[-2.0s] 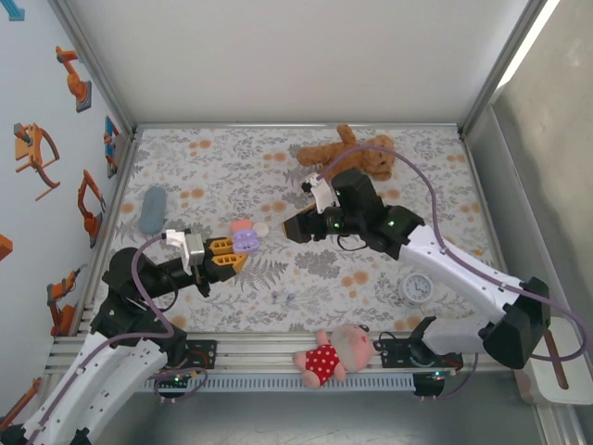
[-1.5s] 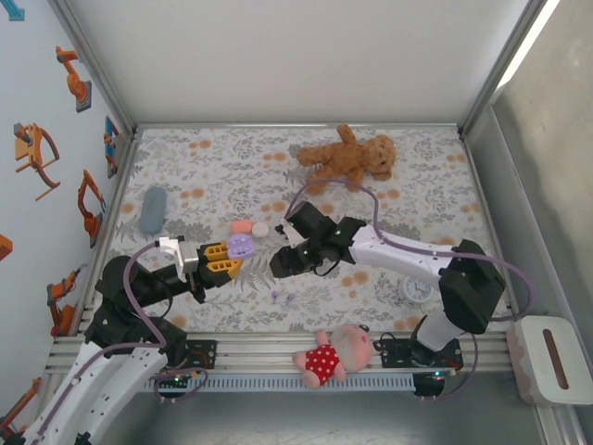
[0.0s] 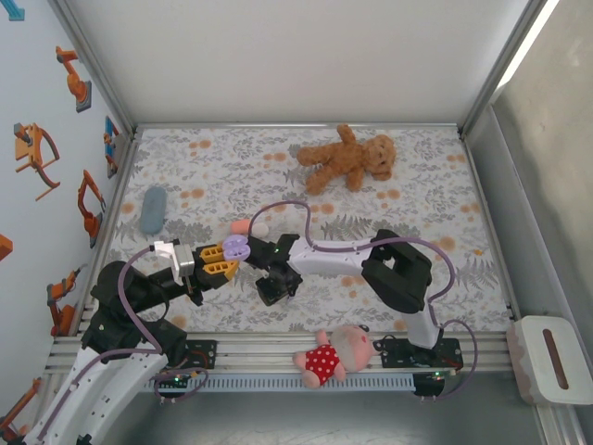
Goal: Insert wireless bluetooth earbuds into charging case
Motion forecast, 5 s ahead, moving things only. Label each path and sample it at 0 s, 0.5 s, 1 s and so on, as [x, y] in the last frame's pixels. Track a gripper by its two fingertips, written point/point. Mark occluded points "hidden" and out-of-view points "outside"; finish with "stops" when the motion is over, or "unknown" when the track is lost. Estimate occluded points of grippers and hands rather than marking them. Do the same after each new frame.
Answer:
purple earbud charging case: [235, 248] [235, 247] [235, 247] [235, 247] [233, 248] [233, 248] [235, 246] [245, 239] [250, 232] [254, 227] [253, 227]
purple wireless earbud: hidden hidden hidden hidden hidden hidden hidden hidden hidden [260, 217] [249, 224]
robot's left gripper: [233, 251]/[235, 257] [233, 251]/[235, 257] [233, 250]/[235, 256] [233, 250]/[235, 256] [230, 252]/[232, 258] [230, 252]/[232, 258] [230, 252]/[232, 258] [241, 245]/[244, 250] [251, 234]/[253, 239] stops
robot's right gripper: [269, 299]/[280, 293] [274, 301]/[284, 293] [270, 298]/[281, 291] [268, 298]/[278, 291] [271, 296]/[276, 292] [271, 295]/[276, 291] [280, 273]/[284, 270] [293, 222]/[298, 219] [283, 199]/[288, 194] [259, 217]/[262, 211] [250, 223]/[253, 216]

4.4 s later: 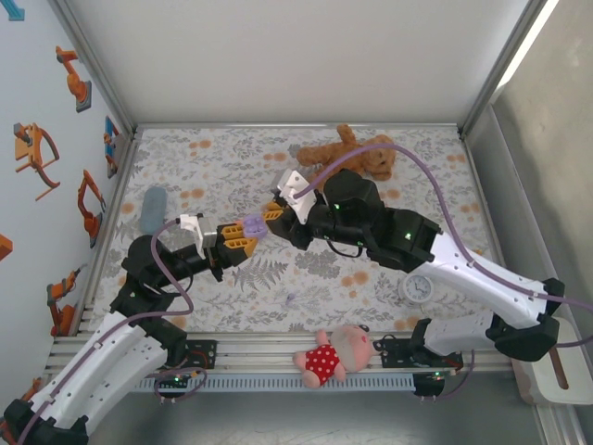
purple earbud charging case: [254, 227] [253, 227] [252, 227] [252, 227] [253, 227] [253, 227] [253, 228] [253, 229] [252, 233] [249, 238] [246, 241]
purple wireless earbud: [262, 215] [250, 223] [246, 227] [246, 228] [246, 228] [246, 229] hidden [250, 233] [249, 236] [246, 242] [243, 245]
robot's left gripper: [253, 232]/[255, 237] [253, 232]/[255, 238] [253, 233]/[255, 238] [253, 234]/[255, 239] [253, 234]/[255, 239] [254, 234]/[256, 239] [254, 234]/[256, 239] [253, 235]/[255, 240] [250, 237]/[252, 243] [247, 243]/[249, 248] [245, 245]/[247, 251]
robot's right gripper: [262, 215]/[266, 209] [251, 222]/[254, 216] [246, 224]/[249, 218] [247, 225]/[250, 218] [249, 225]/[252, 218] [247, 228]/[250, 221] [246, 234]/[251, 222] [251, 224]/[263, 204] [279, 211]/[297, 192] [296, 242]/[310, 235] [292, 285]/[305, 281]

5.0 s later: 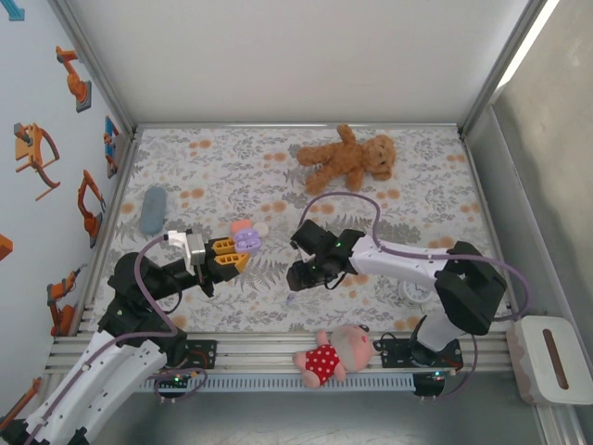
purple earbud charging case: [246, 241] [246, 242] [246, 242] [246, 243] [246, 243] [246, 242] [247, 241] [248, 241] [251, 238] [263, 226] [270, 219]
purple wireless earbud: [243, 245] [242, 246] [242, 246] [242, 246] [242, 246] [243, 246] [244, 245] [244, 245] [247, 241] [259, 229] [266, 222]
robot's left gripper: [245, 245]/[247, 251] [243, 245]/[245, 251] [243, 246]/[245, 252] [243, 246]/[245, 252] [243, 247]/[245, 252] [244, 246]/[246, 251] [245, 245]/[247, 251] [245, 245]/[247, 251] [247, 243]/[249, 248] [261, 230]/[263, 234] [273, 220]/[276, 225]
robot's right gripper: [292, 285]/[306, 281] [280, 298]/[297, 289] [289, 302]/[303, 292] [281, 296]/[295, 287] [282, 298]/[293, 291] [283, 299]/[291, 293] [286, 297]/[291, 294] [287, 295]/[292, 292] [293, 263]/[299, 260] [306, 207]/[312, 205] [304, 188]/[310, 187]

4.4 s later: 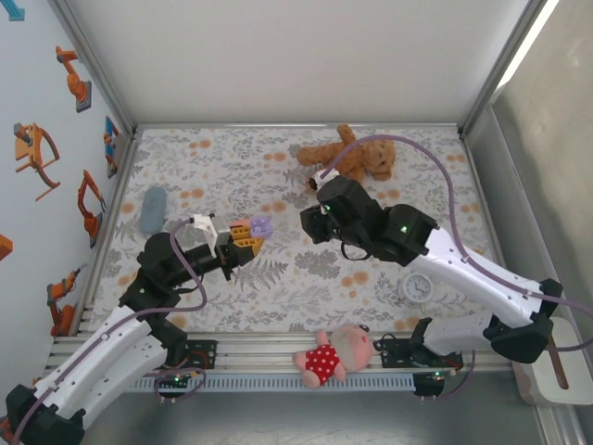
purple earbud charging case: [261, 227] [268, 221] [275, 214] [281, 209] stops
purple wireless earbud: [258, 230] [265, 224] [271, 217] [277, 212] stops
robot's left gripper: [258, 233]/[261, 237] [271, 221]/[274, 226] [276, 216]/[279, 221] stops
robot's right gripper: [303, 215]/[310, 213] [307, 189]/[313, 188] [292, 195]/[297, 195] [286, 200]/[291, 200] stops

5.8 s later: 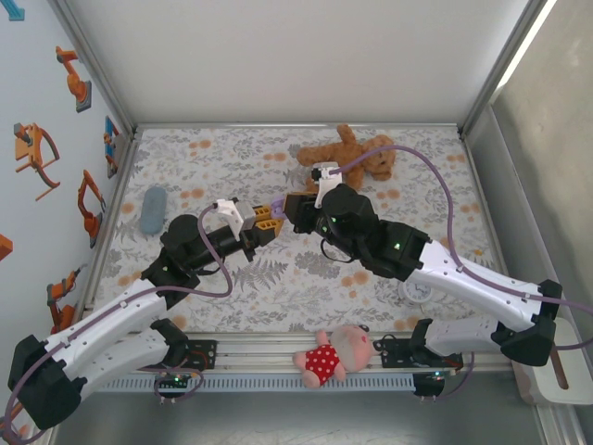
purple earbud charging case: [281, 208] [281, 207] [281, 207] [281, 207] [281, 207] [280, 206] [275, 214] [272, 217] [270, 219] [270, 220] [271, 223]
robot's left gripper: [279, 213]/[282, 218] [279, 212]/[282, 217] [279, 212]/[282, 217] [279, 212]/[282, 217] [278, 212]/[281, 216] [278, 211]/[281, 216] [274, 220]/[276, 226] [269, 224]/[271, 230] stops
robot's right gripper: [286, 196]/[291, 196] [285, 194]/[290, 193] [284, 194]/[290, 194] [283, 196]/[289, 195] [282, 199]/[288, 198] [281, 200]/[296, 198] [292, 187]/[325, 174] [268, 219]/[287, 202] [261, 226]/[271, 215] [266, 224]/[275, 212] [284, 215]/[299, 200]

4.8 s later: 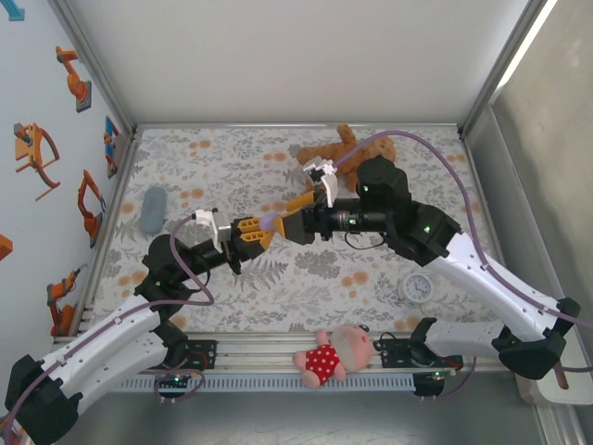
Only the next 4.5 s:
purple earbud charging case: [271, 222] [272, 226] [277, 234] [284, 249] [293, 258] [297, 260] stops
robot's left gripper: [269, 224]/[271, 229] [270, 229]/[272, 233] [275, 239]/[277, 241] [279, 256]/[282, 256] [294, 261]/[297, 260] [291, 264]/[300, 262] [286, 259]/[297, 256] [264, 236]/[279, 236] [189, 218]/[219, 215] [154, 210]/[194, 207]
robot's right gripper: [273, 222]/[285, 209] [283, 213]/[296, 201] [296, 207]/[314, 197] [314, 206]/[341, 196] [322, 207]/[353, 198] [332, 204]/[366, 195] [339, 203]/[373, 194] [355, 194]/[394, 187] [397, 192]/[440, 192] [419, 202]/[463, 207]

